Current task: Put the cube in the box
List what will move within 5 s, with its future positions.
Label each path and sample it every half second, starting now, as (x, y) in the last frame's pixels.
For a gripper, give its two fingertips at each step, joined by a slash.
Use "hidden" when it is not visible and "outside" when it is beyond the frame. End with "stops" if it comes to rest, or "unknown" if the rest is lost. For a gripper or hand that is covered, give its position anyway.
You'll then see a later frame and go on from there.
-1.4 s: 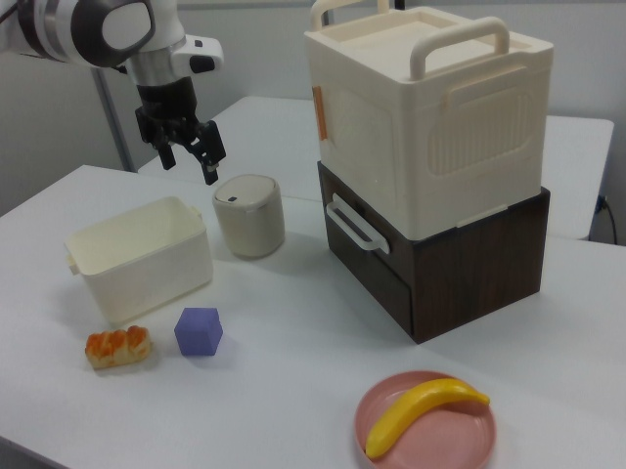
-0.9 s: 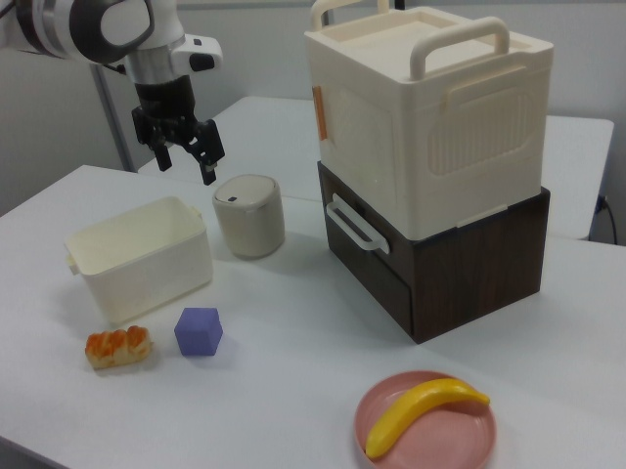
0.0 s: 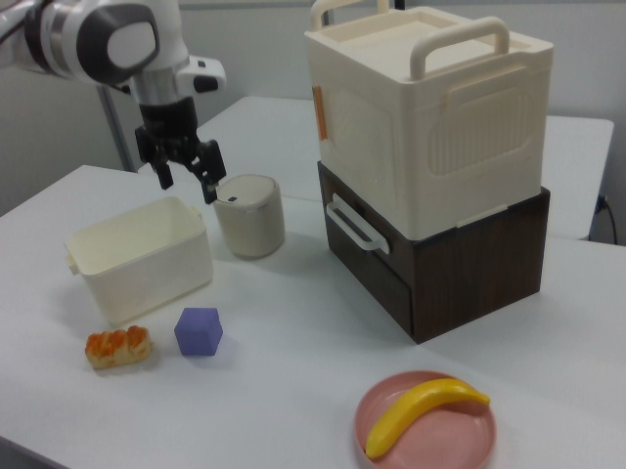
purple cube: (199, 331) (199, 331) (198, 331) (198, 331) (197, 331) (202, 310) (211, 277) (197, 265) (173, 263) (148, 260) (124, 267)
gripper: (211, 202)/(171, 189) (220, 259)/(177, 250) (215, 288)/(167, 291) (216, 310)/(170, 314) (220, 319)/(175, 324) (213, 323)/(185, 326) (224, 285)/(196, 288) (222, 208)/(197, 211) (158, 192)/(133, 196) (155, 196)/(114, 203) (157, 194)/(114, 200)

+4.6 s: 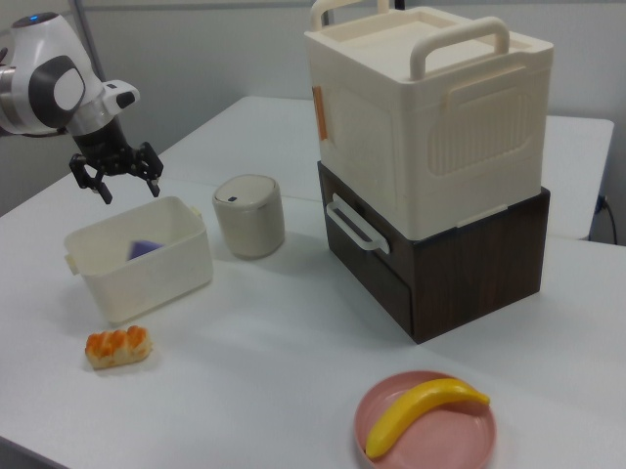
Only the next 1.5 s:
purple cube: (146, 260) (122, 268) stops
gripper: (156, 195)/(113, 202) (159, 193)/(116, 198) (209, 171)/(171, 164) (225, 174)/(192, 161)

